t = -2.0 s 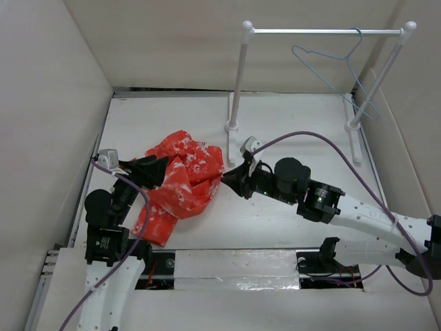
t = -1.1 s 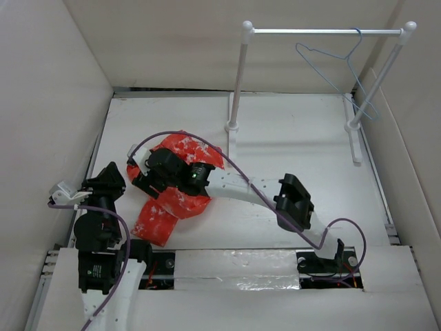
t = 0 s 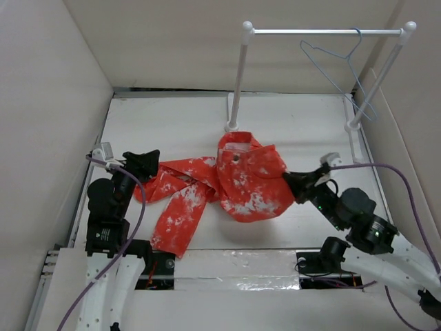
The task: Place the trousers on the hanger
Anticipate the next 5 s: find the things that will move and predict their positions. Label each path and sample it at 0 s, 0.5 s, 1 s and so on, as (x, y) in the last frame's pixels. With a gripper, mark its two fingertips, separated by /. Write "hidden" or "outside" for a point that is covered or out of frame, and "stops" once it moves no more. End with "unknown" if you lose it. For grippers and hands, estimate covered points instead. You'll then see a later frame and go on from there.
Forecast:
red and white trousers: (220, 189) (229, 197) (233, 200) (233, 200) (234, 198) (238, 190) (247, 191) stops
robot's left gripper: (145, 153)/(157, 149) (173, 155)/(181, 151) (198, 161)/(212, 157) (160, 180)/(177, 168) (170, 175)/(178, 170) (169, 151)/(170, 150) (181, 158)/(184, 157) (222, 173)/(238, 172) (158, 181)/(167, 168) (150, 196)/(161, 178) (160, 165)/(161, 163)
robot's right gripper: (282, 172)/(282, 172) (315, 177)/(319, 179) (284, 165)/(284, 165) (260, 168)/(280, 165) (261, 170)/(261, 170) (298, 153)/(298, 153) (323, 161)/(323, 161) (314, 152)/(329, 157) (253, 168)/(253, 168) (244, 173)/(244, 173) (242, 179)/(242, 179)

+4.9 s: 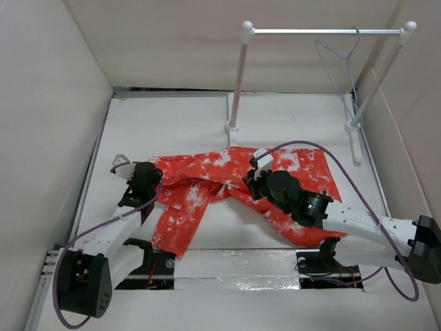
red and white trousers: (248, 190) (254, 192) (256, 193) (257, 193) (258, 192) (258, 192) (256, 190) (247, 185) (245, 185) (245, 186) (250, 178)
robot's left gripper: (153, 170)/(154, 168) (232, 155)/(234, 154) (232, 188)/(249, 188) (192, 171)/(198, 167) (185, 178)/(195, 169) (190, 177)/(196, 171) (170, 133)/(171, 131) (93, 105)/(94, 103) (95, 113)/(96, 111) (101, 152)/(102, 150) (107, 140)/(108, 138)
robot's right gripper: (242, 178)/(242, 178) (251, 173)/(251, 173) (267, 172)/(267, 172) (265, 175)/(265, 175) (259, 178)/(259, 178) (256, 180)/(256, 180) (261, 177)/(261, 177) (291, 153)/(299, 154) (327, 149)/(340, 157) (314, 154)/(320, 157) (327, 143)/(327, 143)

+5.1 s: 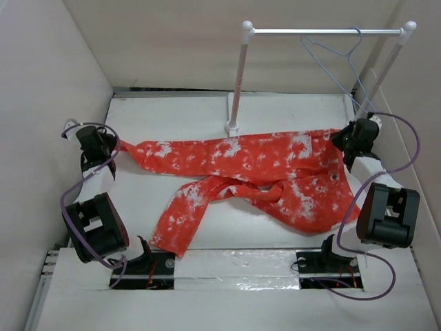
red and white trousers: (251, 177) (256, 169) (255, 170) (255, 170) (255, 170) (255, 170) (259, 166) (262, 164) (263, 168) (259, 167) (259, 168)
robot's left gripper: (109, 136)/(111, 135) (112, 134)/(114, 131) (117, 135)/(122, 127) (146, 115)/(147, 114) (136, 113)/(140, 112) (141, 117)/(144, 115) (140, 117)/(143, 115) (127, 121)/(130, 118) (118, 125)/(121, 122) (117, 126)/(121, 122) (132, 128)/(136, 124)
robot's right gripper: (334, 135)/(334, 135) (347, 132)/(347, 132) (323, 118)/(334, 128) (227, 188)/(227, 188) (173, 239)/(180, 224) (182, 250)/(185, 239) (166, 185)/(166, 185) (170, 177)/(170, 177) (180, 147)/(180, 147) (163, 166)/(174, 155) (173, 193)/(173, 192)

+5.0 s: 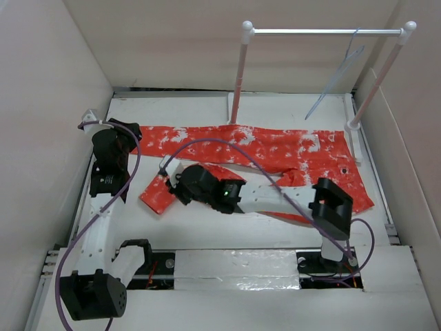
robot's left gripper: (132, 128)/(136, 124) (133, 125)/(137, 121) (134, 126)/(139, 122) (135, 125)/(139, 121) (129, 123)/(134, 120) (128, 123)/(132, 119) (120, 118)/(124, 114) (126, 126)/(130, 122) (141, 151)/(145, 146) (144, 161)/(148, 155) (150, 156)/(151, 154)
robot's right gripper: (172, 187)/(172, 187) (189, 205)/(194, 197) (196, 189)/(196, 189) (191, 195)/(194, 189) (172, 214)/(179, 194) (165, 205)/(166, 202) (145, 136)/(159, 127) (192, 168)/(192, 168) (193, 202)/(200, 193) (205, 201)/(213, 192) (211, 205)/(219, 197)

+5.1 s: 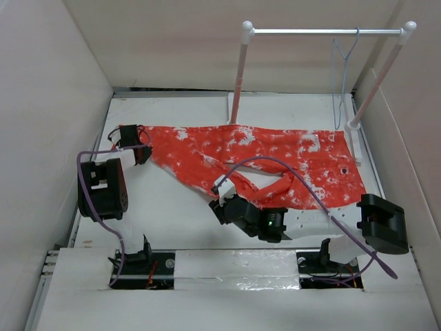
red and white trousers: (262, 163) (257, 165) (249, 168) (246, 170) (245, 170) (245, 167) stops
robot's left gripper: (149, 155)/(150, 154) (116, 128)/(118, 126) (114, 152)/(116, 151) (113, 159)/(115, 157) (109, 165)/(111, 163) (139, 164)/(141, 162) (133, 130)/(140, 125) (127, 144)/(137, 133) (129, 160)/(135, 150) (134, 157)/(137, 152) (129, 145)/(130, 143)
robot's right gripper: (213, 205)/(221, 198) (226, 208)/(241, 196) (221, 210)/(237, 192) (208, 197)/(209, 196) (225, 178)/(225, 178) (228, 160)/(228, 160) (229, 157)/(229, 157) (222, 162)/(235, 152) (225, 150)/(237, 141) (243, 165)/(256, 158) (278, 183)/(292, 183)

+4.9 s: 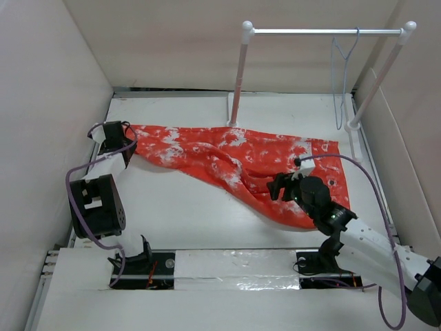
red and white trousers: (247, 166) (245, 167) (232, 175) (233, 176) (232, 173) (232, 173) (232, 172) (260, 183) (258, 176) (251, 166) (243, 156)
robot's left gripper: (131, 148)/(132, 146) (121, 134)/(122, 132) (114, 153)/(116, 151) (128, 159)/(130, 158) (138, 162)/(141, 162) (137, 163)/(139, 163) (134, 164)/(137, 163) (131, 161)/(133, 160) (122, 154)/(124, 152) (113, 152)/(115, 150) (112, 135)/(113, 133)
robot's right gripper: (268, 182)/(284, 179) (292, 185)/(305, 191) (299, 164)/(308, 171) (332, 165)/(335, 167) (322, 175)/(327, 179) (343, 184)/(351, 194) (347, 189)/(347, 189) (382, 180)/(382, 181) (385, 186)/(386, 187) (368, 160)/(369, 160) (363, 155)/(363, 155)

